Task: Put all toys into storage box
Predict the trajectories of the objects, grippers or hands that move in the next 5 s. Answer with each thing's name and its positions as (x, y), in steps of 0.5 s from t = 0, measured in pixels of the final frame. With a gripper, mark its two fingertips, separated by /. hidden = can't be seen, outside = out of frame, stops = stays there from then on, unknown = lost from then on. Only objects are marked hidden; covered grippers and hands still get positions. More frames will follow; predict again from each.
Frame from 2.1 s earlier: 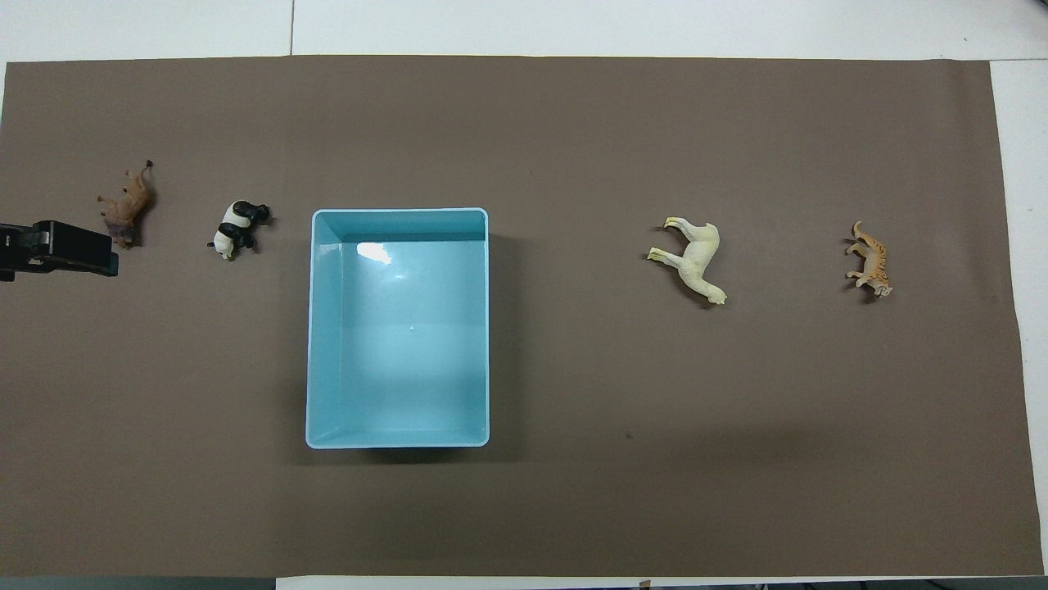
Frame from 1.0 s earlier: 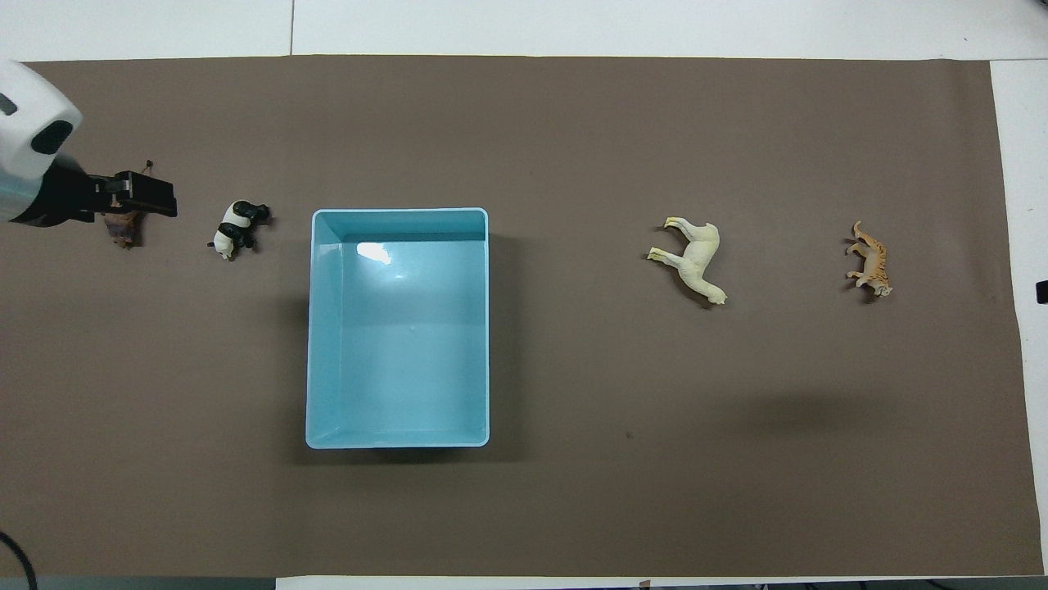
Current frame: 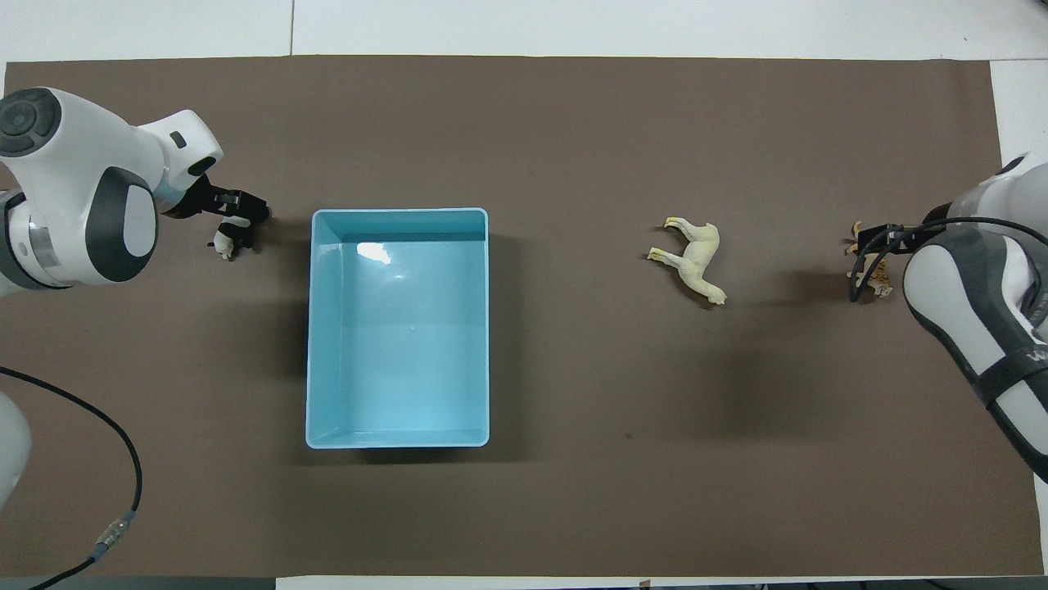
black and white toy panda: (239, 228) (226, 219) (214, 209) (237, 218) (342, 273) (422, 309) (427, 311) (427, 311) (427, 311) hidden (429, 310)
orange toy tiger: (870, 261) (870, 261) (870, 261) (870, 261) (861, 253) (857, 243) (585, 290) (442, 345) (406, 343) hidden (413, 413)
robot's left gripper: (258, 213)/(202, 205) (259, 221)/(223, 216) (249, 209)/(217, 204) (255, 193)/(212, 195) (364, 257)/(294, 263) (227, 217)/(150, 212) (138, 202)/(77, 187) (134, 206)/(76, 194) (126, 204)/(69, 193) (125, 202)/(68, 190) (133, 198)/(76, 187)
robot's right gripper: (920, 250)/(859, 248) (894, 255)/(836, 254) (888, 265)/(832, 263) (881, 265)/(843, 262) (865, 265)/(846, 263) (861, 252)/(839, 248) (619, 279)/(595, 266) (417, 387)/(396, 374) (422, 376)/(380, 347) (586, 284)/(523, 249) (703, 259)/(648, 228)

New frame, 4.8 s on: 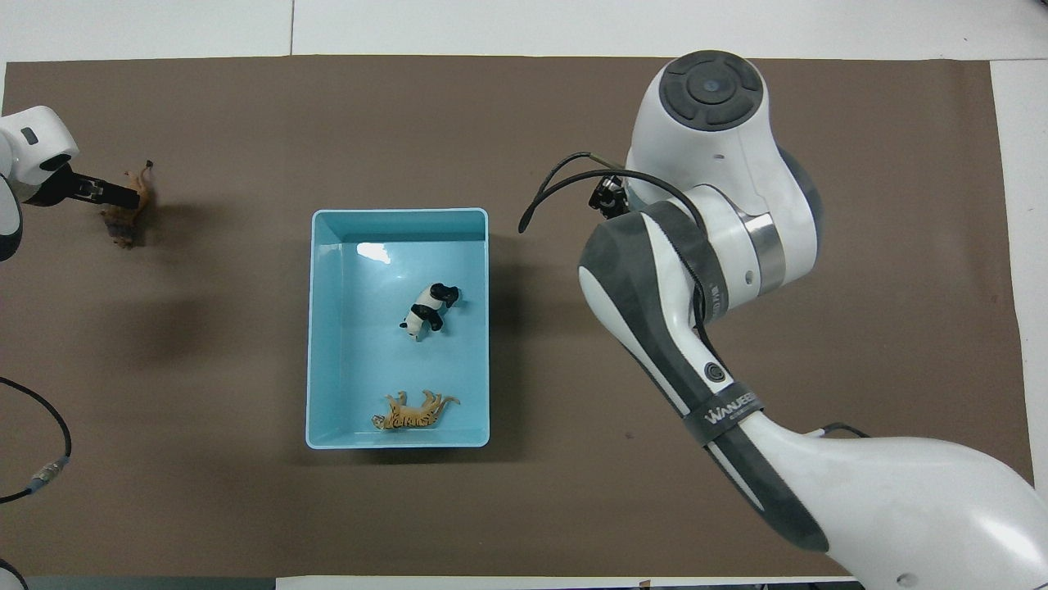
black and white toy panda: (429, 310) (429, 310) (429, 310) (429, 310) (429, 310) (437, 303) hidden hidden (460, 297) stops
brown toy lion: (128, 208) (128, 208) (123, 208) (111, 179) (278, 279) (381, 350) (378, 378) (376, 390) stops
cream toy llama: hidden (693, 259) (693, 259) (693, 259) (706, 255) (683, 265) (529, 316) hidden (378, 341) stops
robot's left gripper: (131, 199)/(74, 188) (141, 201)/(86, 190) (138, 203)/(105, 196) (137, 168)/(97, 166) (309, 261)/(262, 267) (364, 283)/(290, 299) (201, 243)/(118, 251) (86, 290)/outside (96, 305)/outside (101, 301)/(6, 306) (109, 285)/(15, 290)
robot's right gripper: (673, 256)/(615, 222) (711, 275)/(656, 249) (730, 262)/(675, 239) (712, 266)/(668, 250) (718, 265)/(694, 258) (732, 268)/(704, 261) (584, 306)/(556, 291) (436, 325)/(411, 312) (460, 345)/(401, 307) (643, 241)/(574, 194) (894, 195)/(812, 180)

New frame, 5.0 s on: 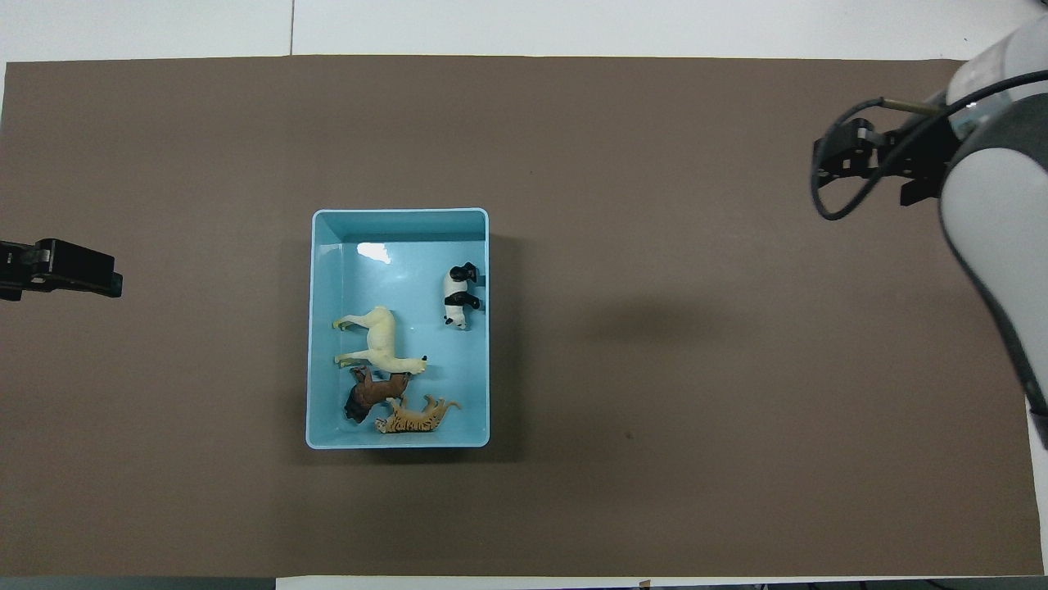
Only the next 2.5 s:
robot's right gripper: (891, 195)/(809, 179) (1046, 246)/(963, 245) outside/(988, 304) outside/(1032, 294) outside/(1038, 298) outside/(1041, 307)

